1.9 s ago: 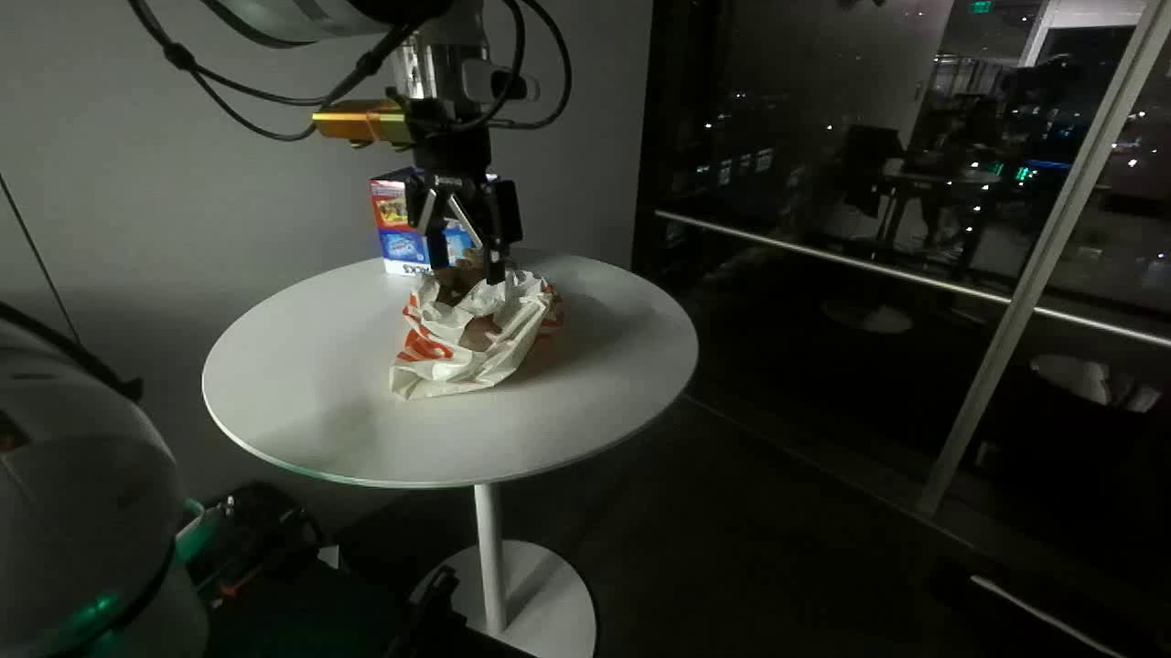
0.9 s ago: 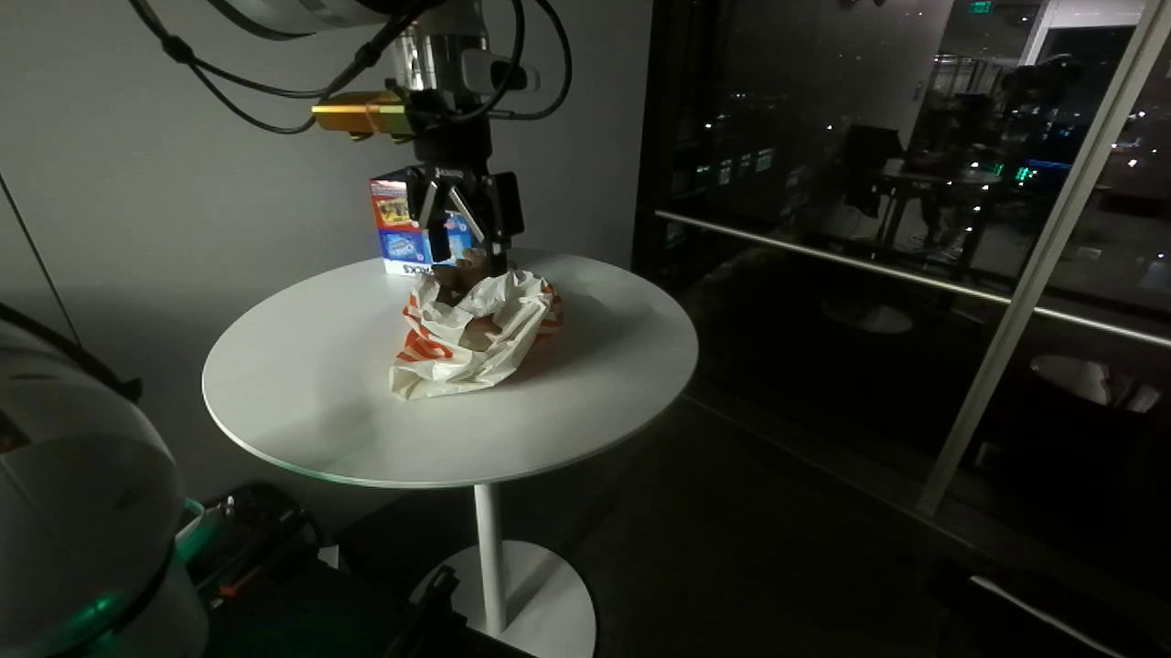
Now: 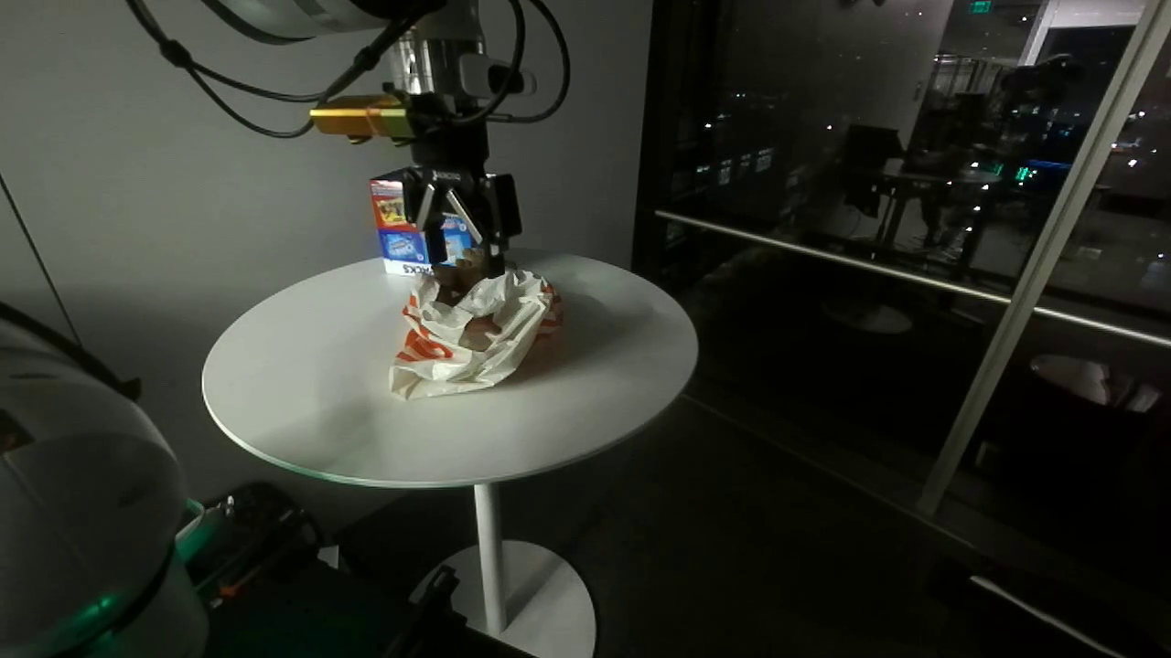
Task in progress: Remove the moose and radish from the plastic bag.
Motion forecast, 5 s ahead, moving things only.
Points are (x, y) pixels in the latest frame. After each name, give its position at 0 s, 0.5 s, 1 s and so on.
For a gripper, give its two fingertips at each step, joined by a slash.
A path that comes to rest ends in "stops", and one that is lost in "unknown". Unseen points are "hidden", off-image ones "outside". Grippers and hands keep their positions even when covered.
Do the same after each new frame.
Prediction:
gripper: (498, 275)/(444, 264) (447, 247)/(389, 247) (427, 220)/(372, 228) (437, 227)/(389, 235) (456, 243)/(412, 247) (480, 267)/(439, 268) (469, 283)/(428, 278) (450, 291)/(421, 284) (450, 290)/(445, 288) (451, 255)/(446, 254) (438, 208)/(425, 205)

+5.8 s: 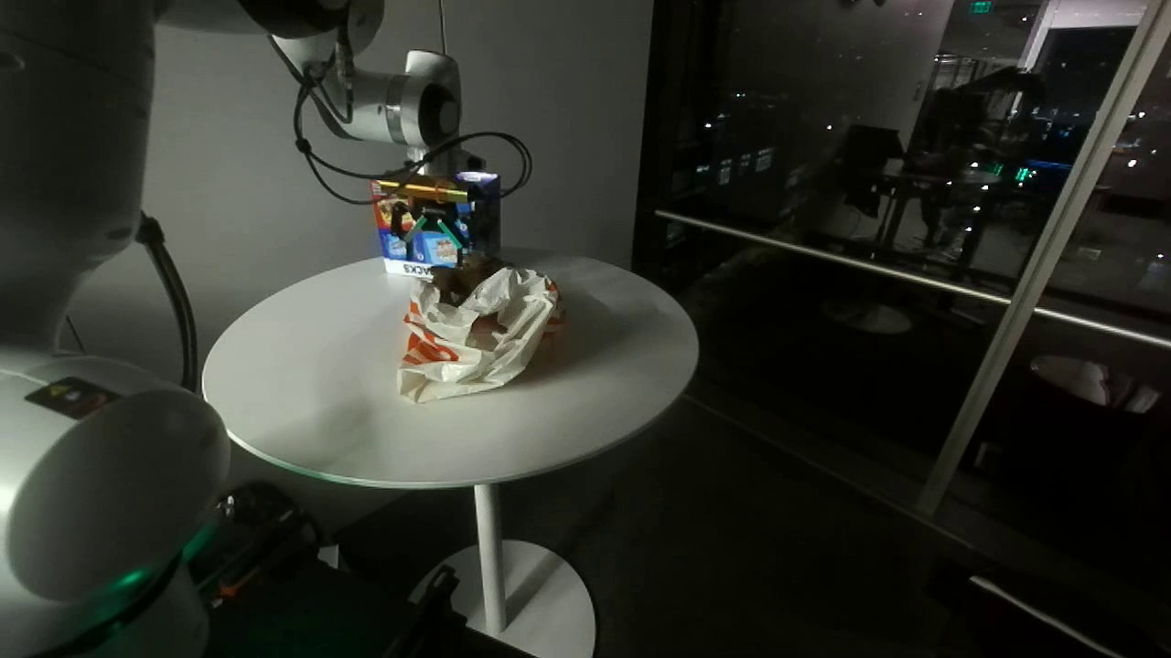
brown plush moose: (468, 291) (467, 294) (471, 293) (438, 278) (391, 258) (357, 267) (332, 316) (307, 329) stops
gripper: (459, 264)/(413, 260) (476, 283)/(439, 284) (465, 284)/(453, 283) (463, 266)/(458, 266) (405, 209)/(400, 208) (349, 254)/(344, 253) (326, 302)/(320, 301) (315, 311)/(293, 305) (323, 307)/(290, 299) (369, 222)/(315, 215) (449, 195)/(401, 192)

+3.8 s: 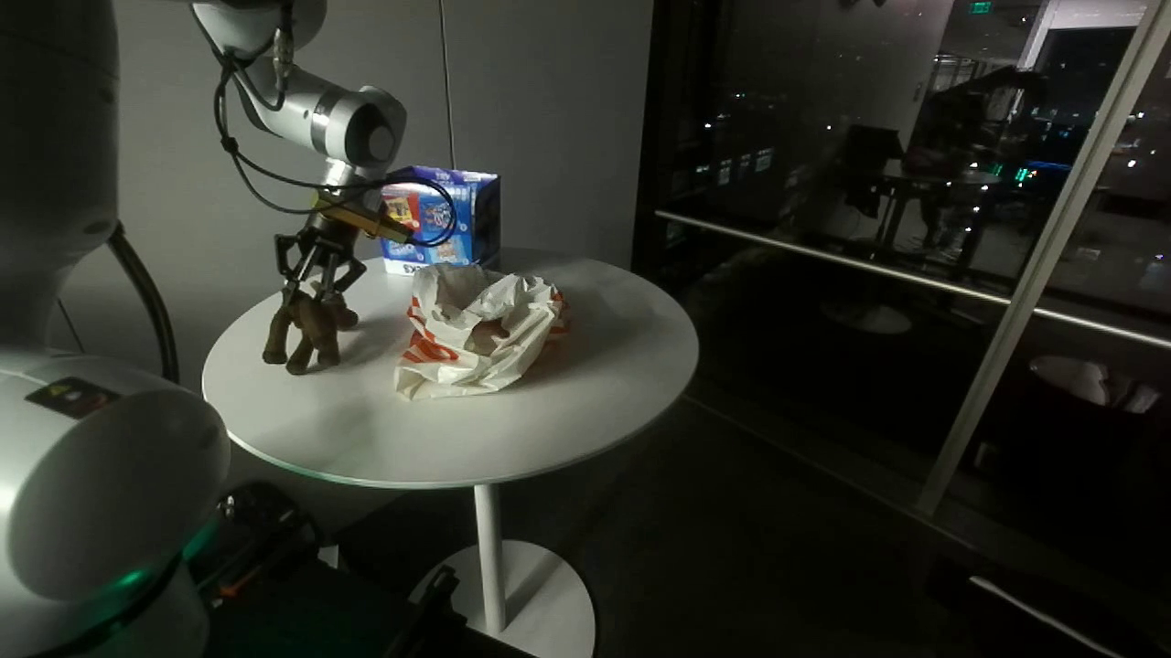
gripper: (315, 311)/(293, 305) (347, 258)/(297, 249) (416, 199)/(366, 195) (487, 201)/(440, 199) (493, 231)/(447, 229) (504, 247)/(459, 247) (503, 251)/(458, 252) (494, 277)/(449, 272) (504, 330)/(460, 319) (501, 349)/(462, 337) (499, 343)/(483, 338)

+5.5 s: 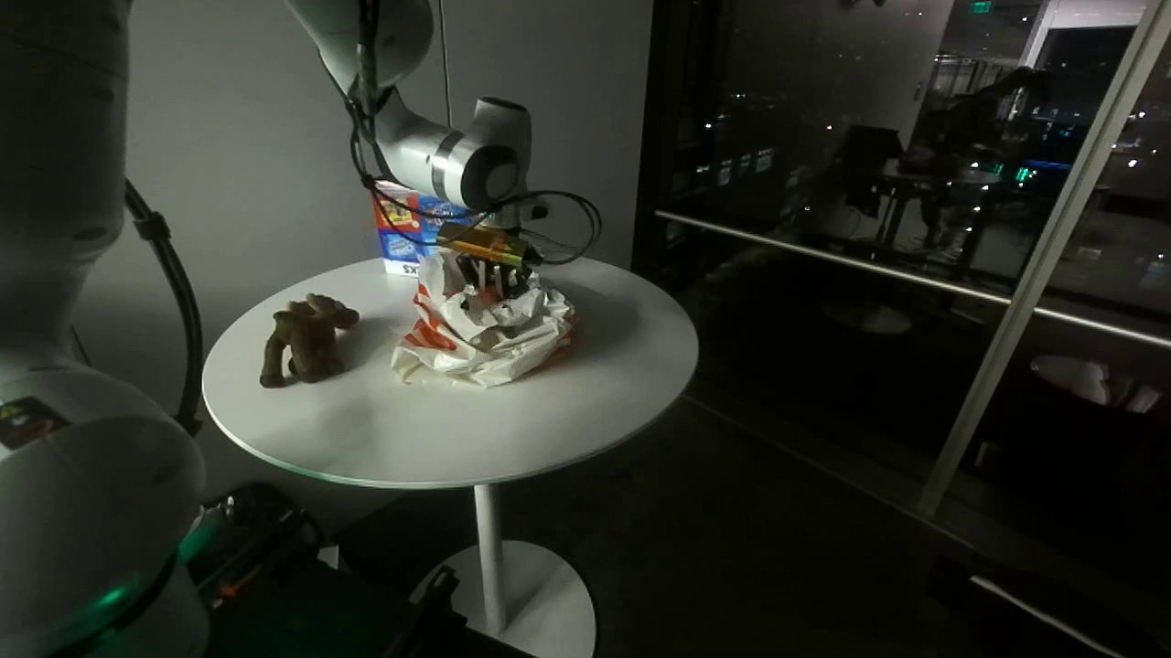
red plush radish with green leaves: (483, 303) (461, 272) (408, 266) (330, 309) (293, 348) (291, 357) stops
gripper: (497, 310)/(489, 308) (473, 266)/(465, 264) (420, 252)/(411, 251) (330, 301)/(320, 299) (335, 367)/(306, 363) (357, 353)/(301, 344) (376, 308)/(320, 300) (409, 256)/(354, 252) (412, 258)/(357, 253) (410, 278)/(355, 272) (423, 262)/(371, 263)

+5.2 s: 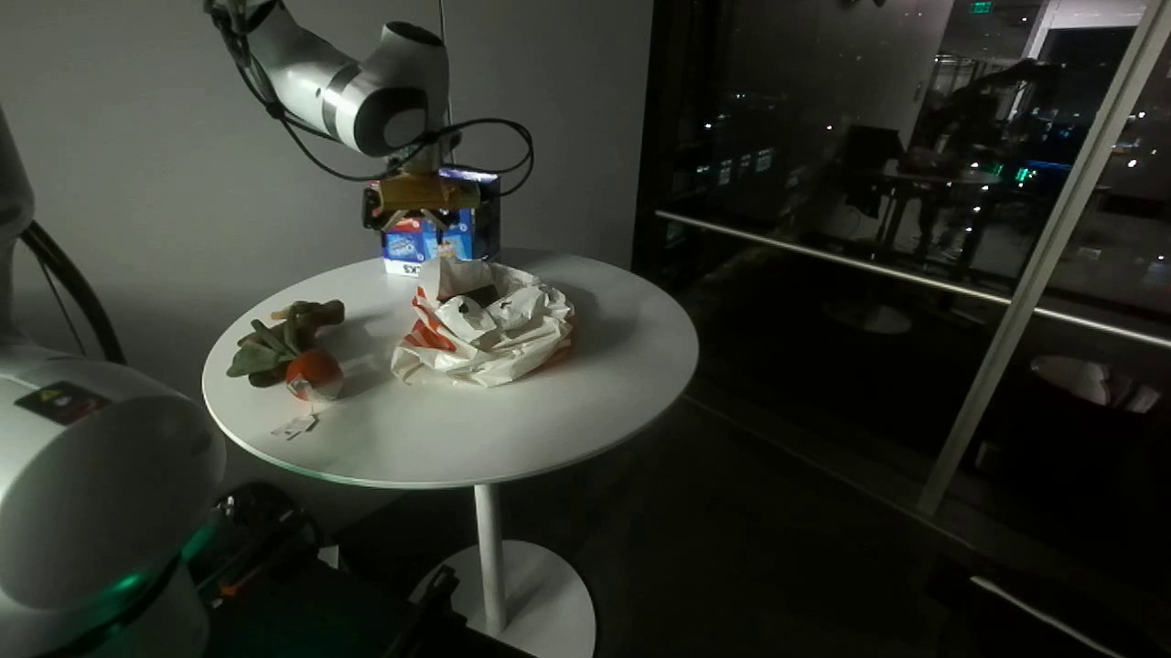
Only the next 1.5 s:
gripper: (437, 242)/(386, 245) (479, 231)/(430, 233) (490, 241)/(443, 239) (490, 242)/(442, 239)

